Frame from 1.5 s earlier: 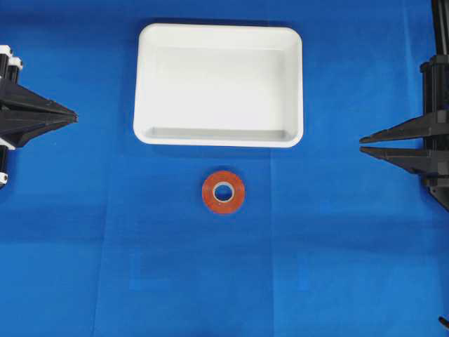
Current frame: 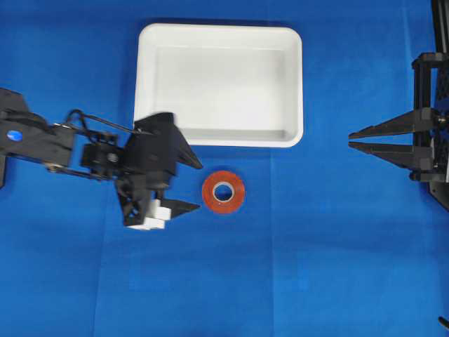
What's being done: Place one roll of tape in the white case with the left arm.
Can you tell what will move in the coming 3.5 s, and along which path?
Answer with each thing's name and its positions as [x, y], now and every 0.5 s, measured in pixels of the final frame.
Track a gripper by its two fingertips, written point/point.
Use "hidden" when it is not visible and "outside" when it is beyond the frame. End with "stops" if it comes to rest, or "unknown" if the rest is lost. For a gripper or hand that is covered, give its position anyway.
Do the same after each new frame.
orange tape roll: [223, 192] [223, 192] [222, 184] [217, 148] [211, 113] [212, 96] [213, 100] [213, 100]
robot's left gripper: [201, 163]/[197, 210] [218, 182]/[214, 225] [228, 190]/[224, 231] [221, 192]/[220, 207] [223, 112]/[224, 128] [218, 99]/[219, 119] [220, 78]/[224, 118] [197, 87]/[198, 132]
robot's right gripper: [357, 125]/[357, 125] [353, 125]/[353, 125] [351, 124]/[351, 124] [350, 124]/[350, 124] [347, 125]/[347, 125] stops

